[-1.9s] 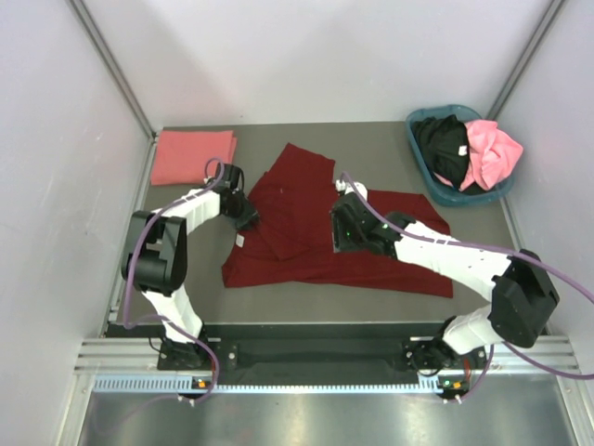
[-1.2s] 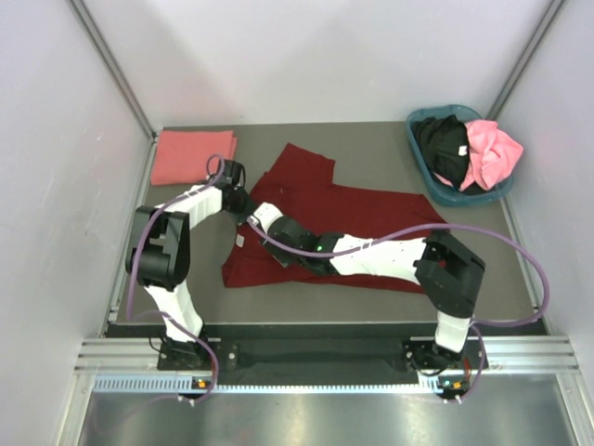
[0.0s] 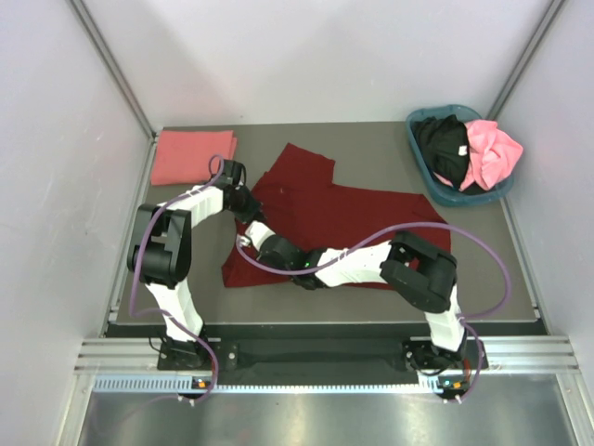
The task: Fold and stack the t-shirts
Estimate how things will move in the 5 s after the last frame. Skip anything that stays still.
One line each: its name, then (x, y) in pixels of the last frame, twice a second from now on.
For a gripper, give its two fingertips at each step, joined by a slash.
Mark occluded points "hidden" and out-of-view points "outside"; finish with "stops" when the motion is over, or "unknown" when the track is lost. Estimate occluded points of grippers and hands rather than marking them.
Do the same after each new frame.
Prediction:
robot's left gripper: (265, 218)/(265, 218) (264, 216)/(264, 216) (270, 200)/(270, 200) (280, 184)/(280, 184) (284, 188)/(284, 188) (278, 179)/(285, 175) (250, 218)/(259, 214) (245, 252)/(253, 246) (238, 250)/(246, 244) (225, 243)/(236, 237) (218, 255)/(222, 253)
robot's right gripper: (276, 256)/(280, 250) (285, 248)/(285, 248) (296, 227)/(296, 227) (308, 220)/(308, 220) (317, 215)/(317, 215) (329, 218)/(340, 216) (388, 250)/(392, 250) (428, 273)/(434, 279) (438, 277)/(445, 286) (421, 235)/(431, 242) (413, 236)/(423, 241)

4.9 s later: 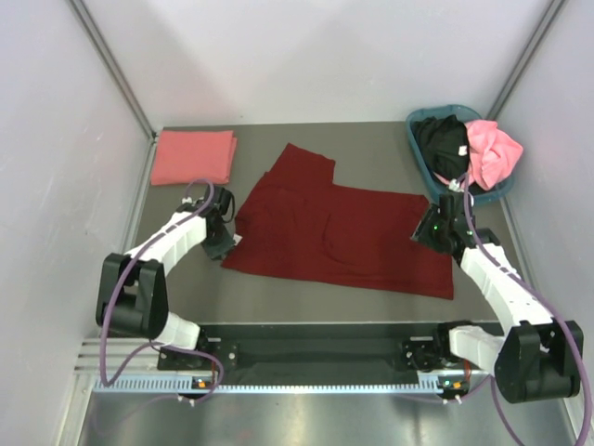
dark red t-shirt: (333, 230) (333, 230) (333, 230) (333, 230) (333, 230) (333, 231) (333, 231) (332, 232) (315, 239) stops
robot's left gripper: (221, 257)/(225, 255) (237, 249)/(237, 249) (237, 270)/(237, 270) (230, 263)/(230, 263) (229, 269)/(229, 269) (221, 247)/(230, 243) (226, 269)/(231, 267) (228, 269)/(228, 269) (206, 282)/(206, 282) (199, 256)/(209, 249) (229, 230)/(240, 223)
robot's right gripper: (413, 235)/(423, 240) (411, 244)/(420, 249) (412, 244)/(421, 249) (412, 244)/(422, 249) (412, 244)/(422, 249) (414, 242)/(424, 247) (411, 244)/(421, 249) (413, 249)/(423, 254) (418, 257)/(427, 261) (423, 259)/(432, 264) (430, 262)/(437, 268)

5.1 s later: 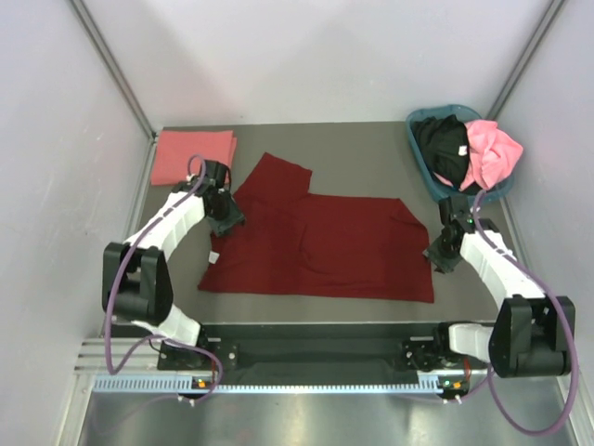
robot's left gripper: (232, 233)/(243, 226) (233, 247)/(243, 241) (232, 248)/(242, 242) (233, 249)/(243, 243) (233, 249)/(243, 243) (233, 248)/(243, 242) (234, 247)/(244, 241) (234, 247)/(244, 241) (234, 246)/(245, 241) (240, 225)/(251, 219) (238, 193)/(249, 187)
robot's right gripper: (431, 263)/(437, 268) (430, 283)/(432, 286) (438, 284)/(438, 284) (433, 288)/(433, 288) (428, 289)/(428, 289) (429, 289)/(430, 290) (425, 276)/(427, 277) (423, 290)/(424, 290) (429, 295)/(429, 295) (421, 235)/(424, 237) (391, 204)/(400, 204)

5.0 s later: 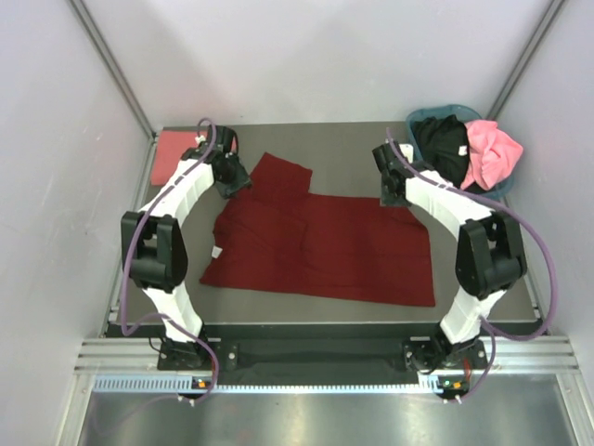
robot's left gripper: (238, 195)/(249, 188) (248, 175)/(258, 172) (250, 167)/(262, 164) (254, 170)/(259, 169) (262, 173)/(262, 173) (262, 171)/(262, 171) (259, 164)/(259, 164) (253, 164)/(253, 164) (245, 167)/(245, 167) (240, 173)/(240, 173) (235, 186)/(235, 186)
robot's right gripper: (391, 204)/(400, 204) (385, 207)/(395, 206) (383, 209)/(393, 209) (388, 213)/(398, 212) (389, 214)/(399, 213) (395, 215)/(400, 214) (405, 211)/(405, 211) (422, 212)/(422, 212) (434, 217)/(434, 217) (436, 221)/(436, 221) (434, 233)/(434, 233)

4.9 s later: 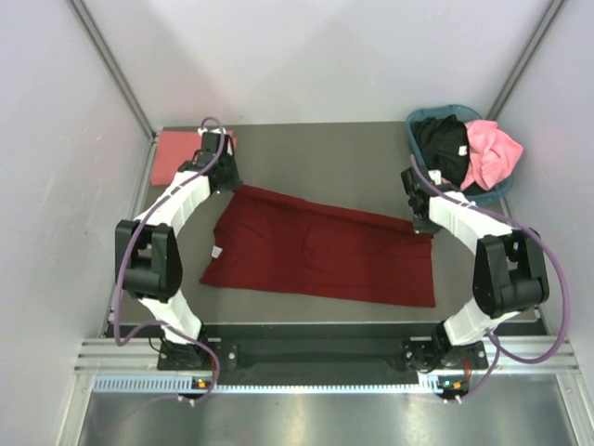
robot's left gripper: (235, 185)/(235, 185) (232, 201)/(232, 201) (230, 216)/(230, 216) (232, 221)/(232, 221) (228, 226)/(231, 225) (235, 201)/(245, 198) (271, 197)/(279, 197) (285, 208)/(291, 209) (285, 208)/(285, 208) (286, 216)/(286, 216) (279, 247)/(281, 247)
robot's right gripper: (434, 232)/(434, 232) (433, 243)/(433, 243) (432, 250)/(433, 250) (431, 251)/(436, 251) (423, 249)/(427, 249) (414, 248)/(421, 249) (381, 237)/(390, 236) stops

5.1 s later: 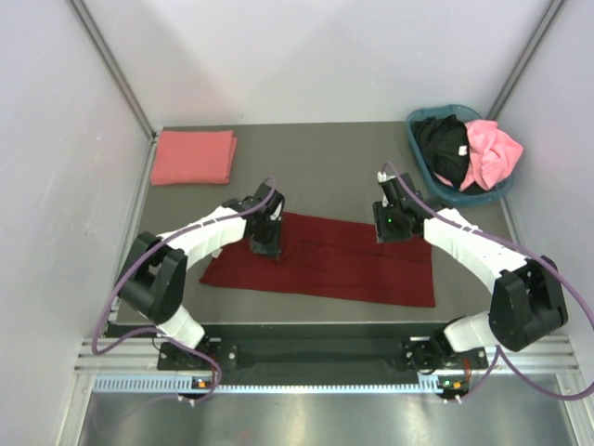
robot's left gripper: (272, 256)/(277, 256) (241, 234)/(253, 231) (223, 235)/(234, 228) (231, 231)/(238, 224) (235, 229)/(238, 226) (236, 228)/(236, 228) (236, 229)/(236, 229) (228, 231)/(228, 231) (223, 247)/(223, 247) (225, 262)/(225, 262) (221, 244)/(221, 244)
robot's right gripper: (378, 239)/(389, 238) (377, 238)/(388, 237) (319, 250)/(331, 243) (265, 257)/(275, 244) (263, 266)/(271, 252) (269, 265)/(276, 253) (276, 258)/(276, 258) (276, 249)/(276, 249) (281, 260)/(281, 260) stops

